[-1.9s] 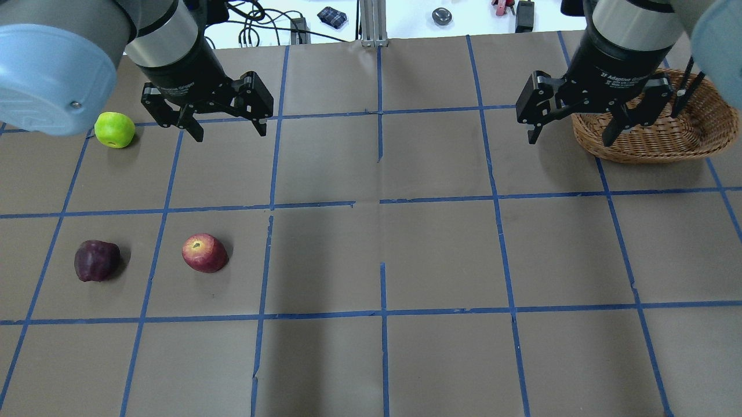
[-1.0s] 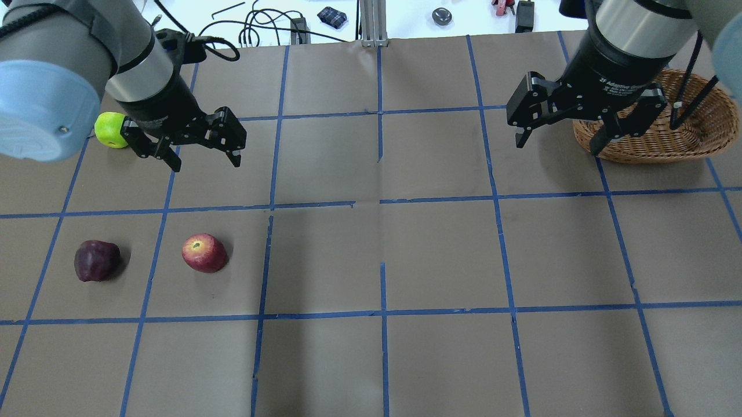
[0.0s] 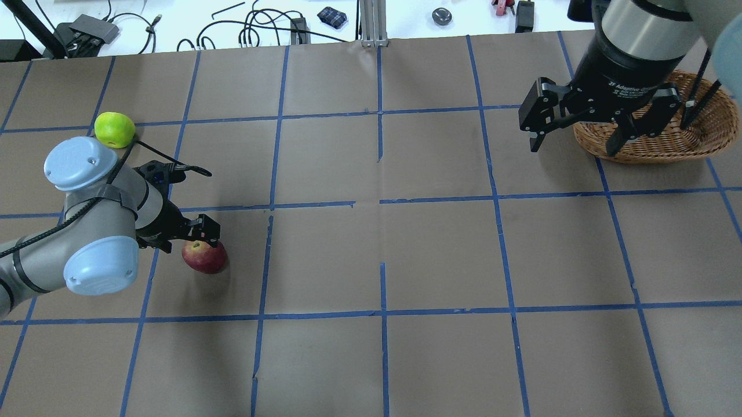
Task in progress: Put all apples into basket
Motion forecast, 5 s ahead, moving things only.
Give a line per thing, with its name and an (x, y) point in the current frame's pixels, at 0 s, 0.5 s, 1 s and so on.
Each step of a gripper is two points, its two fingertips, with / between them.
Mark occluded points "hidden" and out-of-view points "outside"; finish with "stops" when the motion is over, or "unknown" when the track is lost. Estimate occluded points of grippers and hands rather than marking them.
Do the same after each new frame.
red apple: (204, 253) (202, 254) (215, 226) (292, 176) (360, 185) (381, 194) stops
robot's left gripper: (172, 247)/(214, 242) (183, 257)/(222, 252) (198, 229)/(231, 222) (274, 181)/(308, 168) (345, 188)/(377, 176) (365, 199)/(395, 188) (356, 190)/(395, 175) (284, 181)/(328, 171) (158, 209)/(204, 210) (83, 235)/(126, 239) (84, 250)/(124, 255)
robot's right gripper: (535, 146)/(605, 151) (536, 147)/(606, 150) (536, 147)/(606, 151) (536, 147)/(606, 151) (547, 145)/(616, 149) (549, 147)/(613, 153) (534, 146)/(592, 151) (497, 147)/(552, 152) (410, 154)/(457, 162) (375, 174)/(418, 182) (366, 184)/(406, 191)

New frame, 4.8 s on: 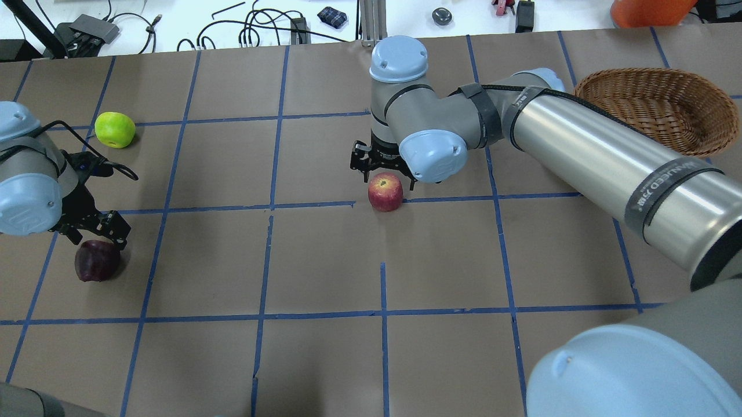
red apple: (385, 192) (384, 193) (388, 190) (438, 155) (489, 120) (556, 117) (624, 116) (692, 116) stops
dark purple apple: (97, 261) (99, 263) (104, 262) (143, 231) (183, 199) (240, 188) (299, 178) (358, 167) (363, 160) stops
robot's left gripper: (81, 241)/(123, 246) (85, 258)/(125, 263) (93, 255)/(127, 259) (134, 224)/(164, 224) (210, 183)/(245, 176) (312, 182)/(344, 169) (354, 199)/(382, 180) (336, 186)/(369, 162) (259, 163)/(297, 144) (173, 145)/(213, 134) (110, 102)/(150, 108)
robot's right gripper: (369, 179)/(410, 187) (364, 188)/(404, 194) (366, 195)/(400, 200) (396, 160)/(431, 165) (515, 107)/(553, 111) (613, 108)/(651, 107) (664, 120)/(701, 115) (675, 122)/(711, 118) (675, 116)/(714, 112) (668, 100)/(714, 95) (584, 90)/(633, 91)

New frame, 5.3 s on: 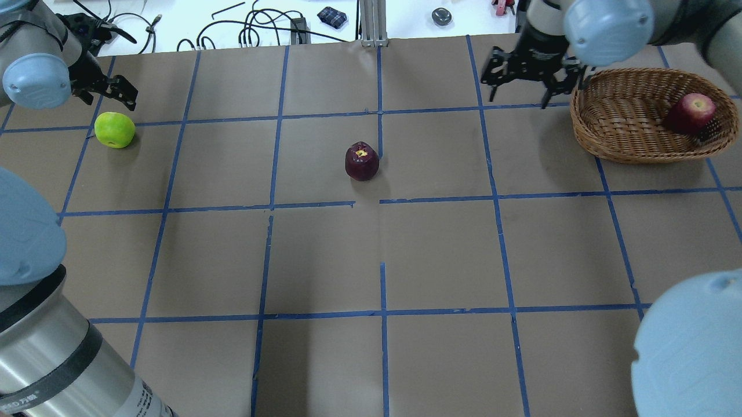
dark purple apple: (362, 161) (362, 161) (362, 161) (362, 161) (362, 161) (427, 136) (498, 109) (566, 89) (622, 96) (645, 106) (645, 117)
green apple: (115, 130) (115, 130) (115, 130) (115, 130) (123, 127) (201, 146) (284, 168) (354, 189) (375, 207) (383, 212) (381, 213)
robot's left gripper: (92, 101)/(132, 106) (84, 121)/(122, 124) (91, 129)/(127, 133) (99, 133)/(131, 137) (108, 129)/(139, 131) (169, 149)/(202, 143) (251, 165)/(287, 152) (348, 205)/(381, 189) (366, 229)/(398, 212) (361, 209)/(399, 190) (325, 196)/(371, 177)
robot's right gripper: (499, 98)/(546, 104) (380, 124)/(424, 138) (340, 144)/(380, 159) (339, 154)/(377, 168) (340, 157)/(377, 170) (352, 158)/(382, 168) (412, 113)/(445, 126) (566, 88)/(605, 94) (623, 99)/(662, 100) (631, 109)/(667, 109) (629, 120)/(668, 119)

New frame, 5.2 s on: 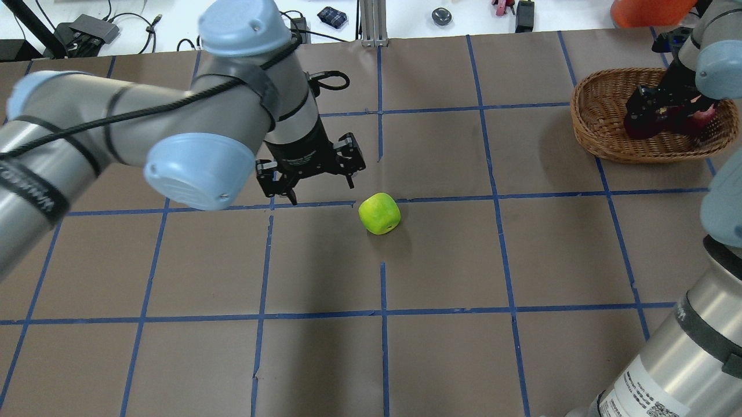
green apple: (380, 213) (380, 213) (380, 213) (380, 213) (380, 213) (380, 213) (382, 214) (387, 199) (457, 160) (558, 112) (617, 102)
robot's left gripper: (297, 199)/(348, 184) (212, 191)/(269, 186) (181, 178)/(240, 172) (173, 179)/(233, 173) (166, 176)/(227, 171) stops
robot's right gripper: (635, 122)/(676, 121) (647, 112)/(693, 110) (564, 94)/(610, 96) (418, 133)/(465, 131) (377, 187)/(421, 184) (364, 209)/(406, 206) (361, 215)/(401, 212) (364, 208)/(401, 205) (425, 145)/(466, 146) (540, 101)/(582, 102) (595, 101)/(635, 99)

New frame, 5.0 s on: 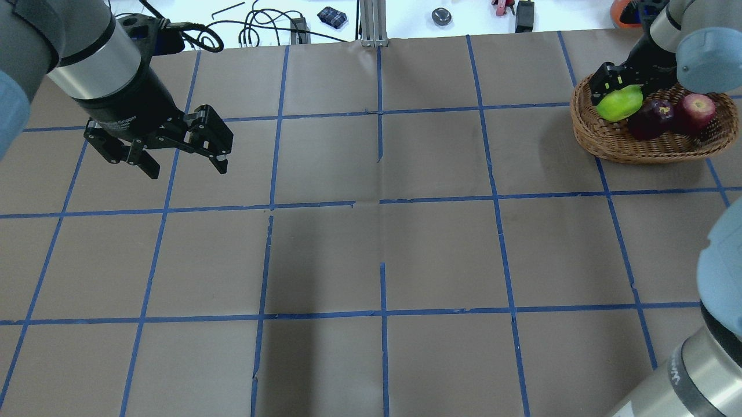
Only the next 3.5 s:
green apple: (619, 102) (622, 118) (624, 127) stops
robot's right gripper: (596, 102)/(635, 100) (600, 120)/(638, 118) (622, 117)/(666, 117) (641, 108)/(693, 113) (629, 113)/(693, 120) (549, 125)/(616, 131) (525, 140)/(592, 144) (523, 147)/(590, 150)

